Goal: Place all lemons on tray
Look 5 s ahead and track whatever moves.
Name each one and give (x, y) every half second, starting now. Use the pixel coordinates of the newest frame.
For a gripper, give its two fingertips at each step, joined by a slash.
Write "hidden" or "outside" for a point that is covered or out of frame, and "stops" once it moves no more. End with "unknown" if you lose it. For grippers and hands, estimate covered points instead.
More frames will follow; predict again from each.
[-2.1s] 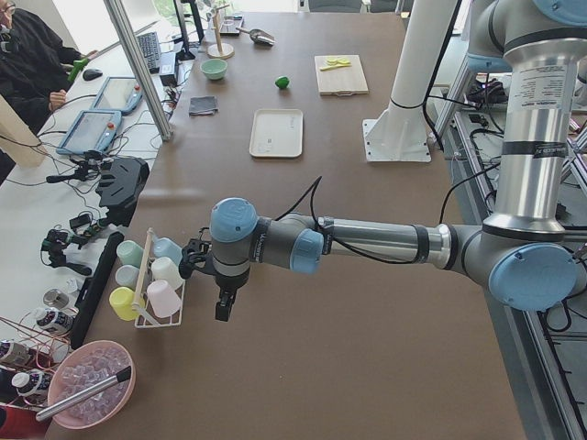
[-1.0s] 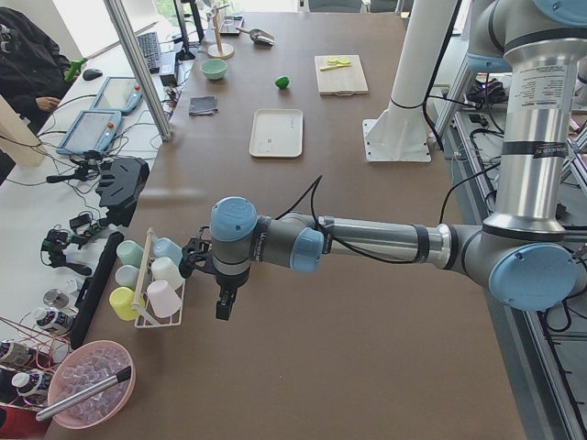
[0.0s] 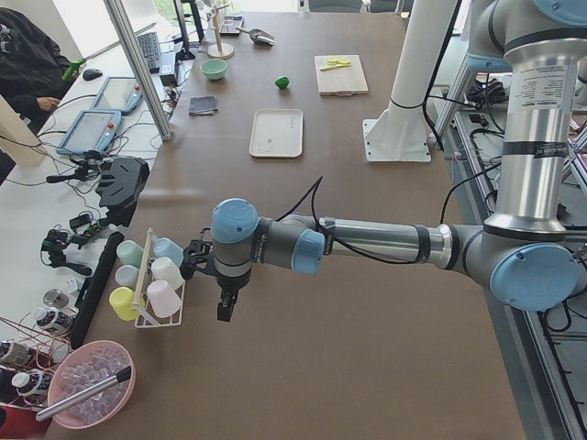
robot's left gripper: (228, 316)/(237, 283) (227, 316)/(237, 284) (228, 318)/(237, 285) (217, 312)/(229, 280) (215, 311)/(229, 280) (215, 286)/(223, 255) (229, 242)/(231, 214) (233, 227)/(234, 202) stops
robot's right gripper: (302, 8)/(301, 2) (301, 8)/(300, 1) (298, 6)/(297, 1) (300, 6)/(299, 0) (301, 6)/(300, 0) (294, 3)/outside (285, 8)/(285, 2) (281, 31)/(281, 24) (284, 60)/(282, 52) (283, 79)/(279, 69) (282, 84)/(277, 75)

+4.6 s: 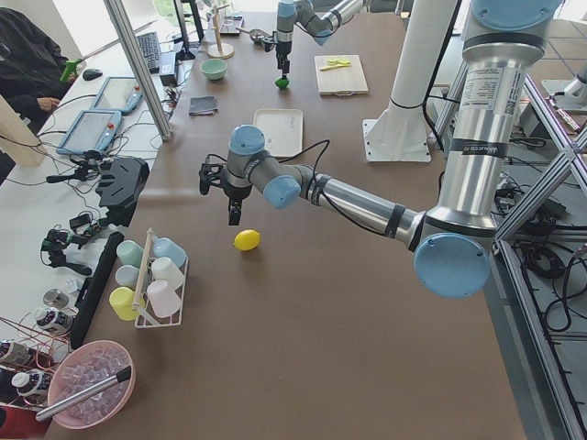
yellow lemon: (247, 240) (247, 240) (247, 240) (247, 240) (247, 240) (247, 240) (247, 240) (247, 240) (247, 240) (246, 216) (253, 186)
robot's left gripper: (232, 224)/(233, 200) (231, 223)/(233, 199) (230, 222)/(232, 198) (230, 222)/(231, 198) (231, 227)/(233, 203) (233, 242)/(236, 220) (241, 245)/(243, 223) (245, 251)/(246, 229) (247, 252)/(248, 231) (246, 228)/(246, 213) (248, 180)/(246, 165)
robot's right gripper: (283, 80)/(278, 70) (282, 85)/(277, 76) (281, 87)/(277, 79) (280, 87)/(278, 82) (280, 82)/(278, 76) (279, 78)/(278, 73) (278, 78)/(277, 73) (277, 80)/(276, 75) (278, 87)/(277, 81) (280, 89)/(279, 84) (282, 97)/(281, 92)

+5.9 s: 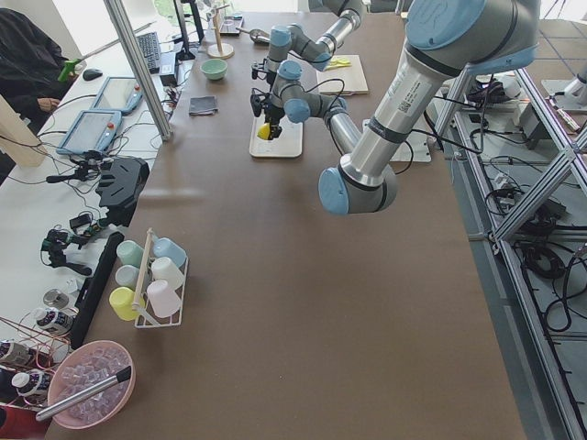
robot's left gripper: (270, 140)/(266, 127) (273, 140)/(270, 128) (278, 143)/(274, 132) (280, 146)/(276, 134) (280, 145)/(275, 130) (267, 143)/(267, 126) (246, 157)/(249, 139) (230, 192)/(233, 174) (219, 231)/(226, 210) (206, 275)/(218, 249) (217, 306)/(227, 274)
robot's right gripper: (270, 112)/(270, 105) (271, 115)/(271, 108) (273, 117)/(273, 110) (274, 118)/(274, 112) (273, 118)/(273, 108) (265, 104)/(266, 95) (263, 81)/(263, 72) (260, 70)/(261, 61) (262, 52)/(261, 42) (271, 22)/(269, 12) (288, 14)/(286, 5)

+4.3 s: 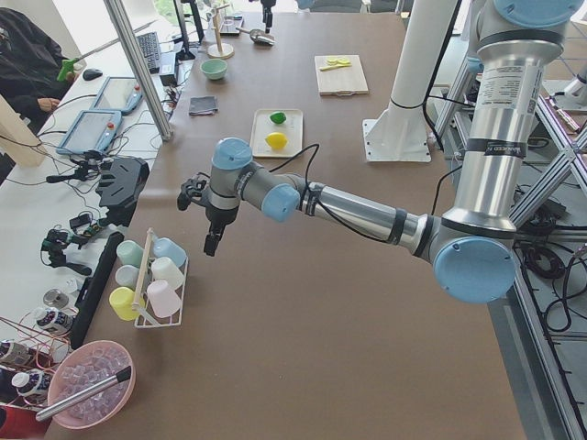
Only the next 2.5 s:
robot's left gripper: (211, 254)/(221, 230) (210, 298)/(222, 268) (220, 310)/(229, 278) (226, 314)/(233, 280) stops
robot's right gripper: (267, 34)/(264, 24) (281, 14)/(279, 6) (292, 17)/(290, 9) stops

